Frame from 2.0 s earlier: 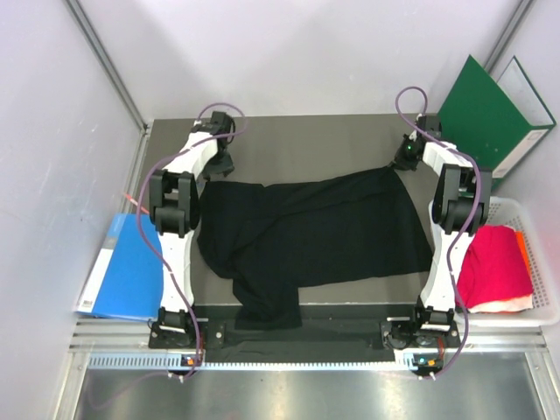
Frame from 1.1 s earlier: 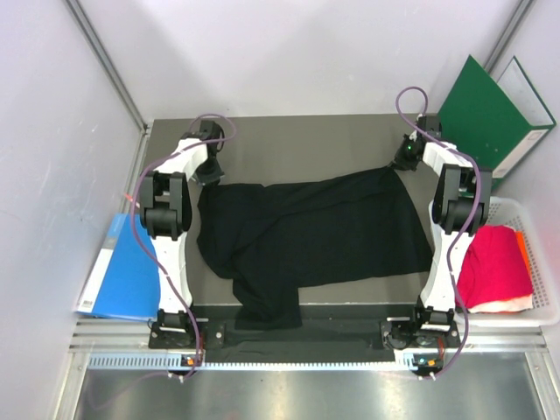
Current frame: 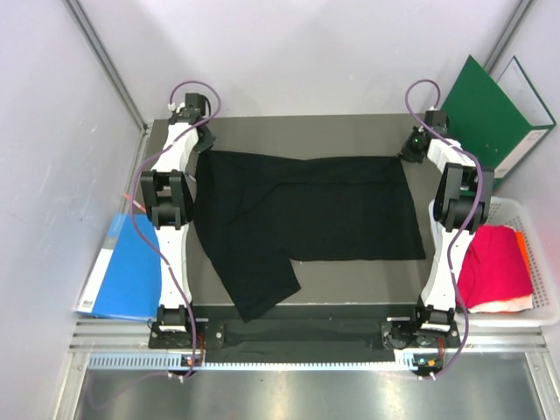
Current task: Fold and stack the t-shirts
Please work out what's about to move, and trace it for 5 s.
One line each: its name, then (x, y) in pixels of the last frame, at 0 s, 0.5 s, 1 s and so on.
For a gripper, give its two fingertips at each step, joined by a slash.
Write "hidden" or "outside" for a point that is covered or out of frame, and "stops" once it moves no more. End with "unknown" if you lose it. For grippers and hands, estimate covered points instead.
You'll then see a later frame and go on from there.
robot's left gripper: (206, 150)/(206, 150) (193, 156)/(212, 141) (198, 164)/(220, 148) (243, 180)/(243, 180) (242, 184)/(242, 184) (265, 193)/(265, 193) (271, 214)/(271, 214) (241, 231)/(249, 230) (220, 261)/(246, 256) (231, 263)/(261, 266) (246, 276)/(274, 289)
robot's right gripper: (399, 156)/(400, 157) (391, 149)/(413, 163) (392, 157)/(416, 170) (382, 182)/(406, 193) (381, 181)/(405, 193) (381, 180)/(406, 192) (381, 182)/(405, 194) (386, 195)/(412, 207) (386, 213)/(414, 224) (350, 221)/(380, 213) (361, 230)/(391, 222)

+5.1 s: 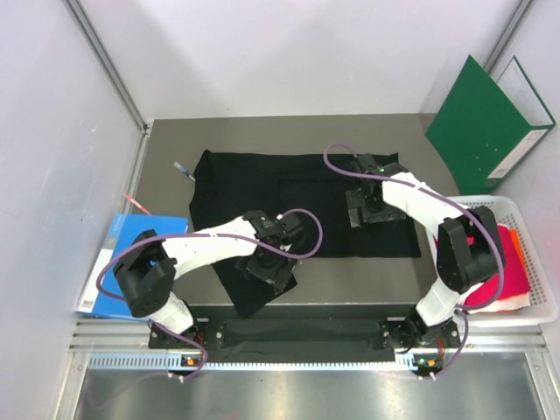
black t-shirt: (295, 217) (295, 217) (295, 217) (295, 217) (295, 217) (295, 217) (295, 217) (295, 217) (295, 214) (296, 209) (295, 205)
white plastic basket: (493, 260) (492, 260) (490, 259) (493, 257) (497, 255) (495, 250) stops
robot's left gripper: (249, 277)/(276, 291) (247, 262)/(274, 279) (236, 266)/(264, 282) (236, 267)/(263, 284) (240, 272)/(266, 288) (249, 278)/(273, 296) (252, 283)/(276, 300) (264, 295)/(267, 296) (248, 290)/(248, 290) (238, 251)/(238, 251) (240, 227)/(240, 227)
robot's right gripper: (361, 228)/(392, 223) (339, 221)/(368, 230) (365, 223)/(375, 251) (374, 248)/(378, 276) (379, 252)/(381, 265) (379, 248)/(380, 251) (379, 247)/(379, 247) (378, 247)/(379, 247) (379, 246)/(380, 247) (377, 249)/(378, 249) (364, 246)/(364, 246)

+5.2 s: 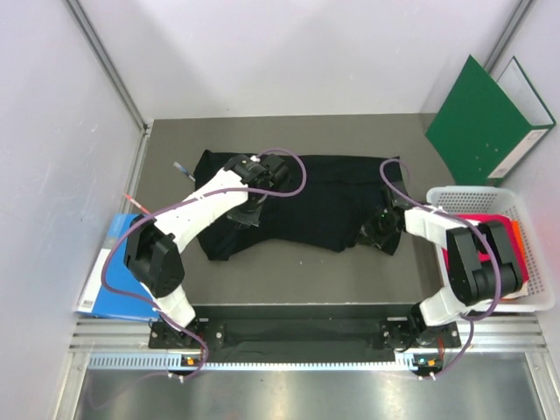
black t-shirt: (295, 203) (295, 201) (296, 199) (297, 192) (298, 189) stops
robot's left gripper: (237, 226)/(237, 226) (233, 225)/(233, 225) (233, 217)/(233, 217) (234, 196)/(234, 196) (233, 178)/(233, 178) (229, 169)/(229, 169) (221, 152)/(243, 162) (204, 155)/(233, 155) (214, 195)/(242, 195) stops
robot's right gripper: (356, 241)/(356, 241) (366, 234)/(366, 235) (380, 228)/(380, 228) (374, 202)/(375, 202) (379, 187)/(379, 187) (363, 194)/(391, 197) (364, 189)/(393, 192) (368, 183)/(398, 185) (381, 182)/(408, 183) (390, 186)/(407, 187) (394, 192)/(409, 192)

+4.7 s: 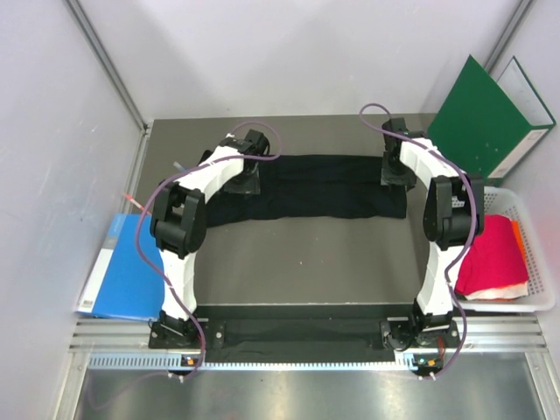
black t-shirt: (297, 187) (297, 187) (297, 187) (298, 188) (298, 188) (298, 188) (298, 188) (298, 188) (299, 186) (303, 184) (311, 185)
blue pen: (190, 177) (190, 177) (190, 177) (190, 177) (190, 177) (190, 177) hidden (190, 177) (190, 177) hidden (193, 153)
robot's left gripper: (216, 197)/(244, 197) (216, 199)/(244, 199) (213, 202)/(239, 205) (204, 201)/(229, 204) (199, 197)/(224, 203) (196, 196)/(221, 200) (195, 194)/(224, 188) (225, 244)/(247, 226) (227, 233)/(245, 212) (226, 207)/(244, 188) (232, 175)/(251, 158)
robot's right gripper: (393, 189)/(408, 190) (393, 197)/(406, 197) (397, 197)/(397, 197) (401, 196)/(401, 196) (407, 187)/(408, 187) (400, 183)/(422, 182) (385, 162)/(415, 163) (379, 171)/(407, 172) (383, 171)/(394, 172) (391, 182)/(392, 182) (391, 203)/(392, 203)

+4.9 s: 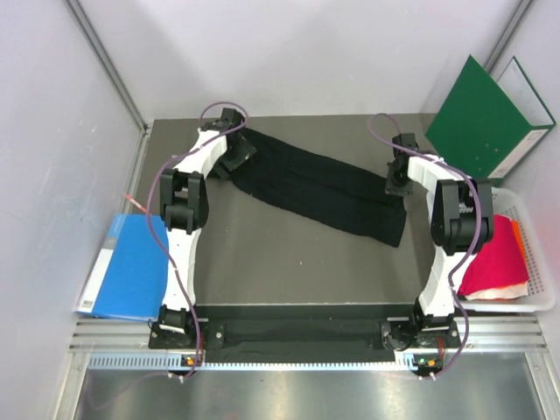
black t-shirt: (311, 186) (313, 184) (314, 184) (314, 184) (314, 184) (312, 188) (312, 201) (312, 204) (309, 206) (310, 212) (312, 214)
robot's left gripper: (231, 180)/(250, 163) (234, 168)/(252, 150) (242, 204)/(262, 185) (302, 233)/(326, 221) (326, 225)/(335, 220) (320, 232)/(320, 232) (266, 241)/(291, 238) (221, 188)/(243, 177) (233, 184)/(253, 174) (252, 168)/(273, 156) (246, 177)/(269, 165)
robot's right gripper: (391, 200)/(392, 200) (367, 223)/(395, 227) (371, 189)/(401, 193) (369, 190)/(397, 192) (369, 192)/(397, 195) (378, 215)/(385, 216) (371, 241)/(378, 242) (365, 245)/(372, 246) (366, 250)/(370, 250) (359, 264)/(367, 264) (341, 206)/(370, 204)

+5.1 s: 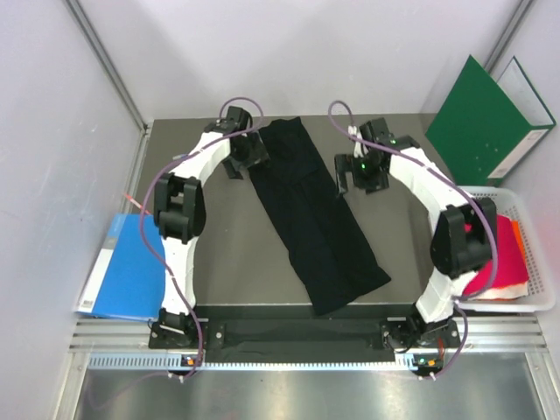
black t-shirt: (312, 214) (312, 214) (312, 214) (316, 211) (331, 204) (339, 200) (339, 200) (339, 200) (339, 200) (339, 200) (333, 203)
robot's left gripper: (243, 178)/(267, 166) (235, 204)/(261, 191) (237, 214)/(263, 201) (246, 228)/(273, 217) (292, 240)/(320, 242) (306, 253)/(306, 253) (298, 261)/(298, 261) (275, 267)/(299, 271) (294, 268)/(315, 268) (314, 269)/(314, 269) (300, 276)/(300, 276)
robot's right gripper: (338, 195)/(366, 193) (317, 166)/(340, 166) (308, 162)/(327, 162) (309, 164)/(310, 164) (349, 155)/(349, 155) (359, 154)/(360, 154) (357, 155)/(359, 155) (354, 165)/(380, 171) (375, 140)/(401, 149) (377, 185)/(403, 197) (370, 224)/(396, 236)

